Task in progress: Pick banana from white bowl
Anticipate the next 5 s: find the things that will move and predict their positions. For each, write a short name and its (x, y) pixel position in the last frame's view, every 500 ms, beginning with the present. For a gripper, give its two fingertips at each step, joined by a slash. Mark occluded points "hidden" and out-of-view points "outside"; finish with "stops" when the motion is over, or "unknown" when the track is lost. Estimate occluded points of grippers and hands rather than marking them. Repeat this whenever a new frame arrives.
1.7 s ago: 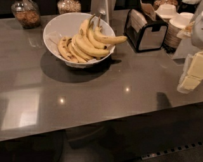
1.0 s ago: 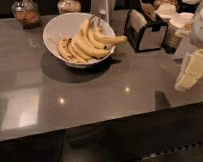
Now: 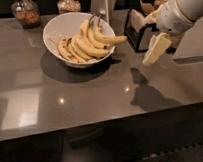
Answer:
yellow banana: (108, 38) (108, 38) (108, 38) (108, 38) (108, 38) (108, 38) (108, 36) (109, 33) (116, 33) (117, 52) (114, 72)
robot gripper: (146, 64)/(145, 20) (134, 58)/(133, 22) (123, 53)/(121, 24) (119, 51)/(117, 27) (117, 50)/(116, 32) (117, 47)/(116, 36) (117, 43)/(116, 34) (117, 39)/(117, 30) (123, 38)/(122, 32) (130, 39)/(128, 36) (134, 43)/(132, 40)

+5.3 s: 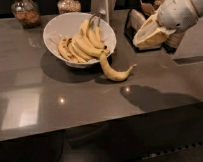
yellow banana: (115, 73) (109, 82) (103, 90) stops
robot gripper: (136, 46)/(134, 42) (137, 50)/(136, 47) (139, 54)/(137, 51) (137, 72)/(132, 47) (129, 82)/(126, 47) (118, 90)/(118, 53) (110, 95)/(111, 57) (108, 97)/(110, 61) (108, 98)/(111, 65) (108, 100)/(112, 70) (108, 101)/(113, 74)

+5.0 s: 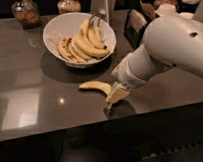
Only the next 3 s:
yellow banana: (103, 90) (103, 90) (103, 90) (104, 89) (105, 88) (106, 87) (105, 86)
robot gripper: (108, 101)/(113, 74) (106, 100)/(112, 75) (104, 100)/(111, 76) (105, 96)/(110, 78) (105, 93)/(109, 79) (105, 91)/(108, 79) (104, 89)/(107, 78)

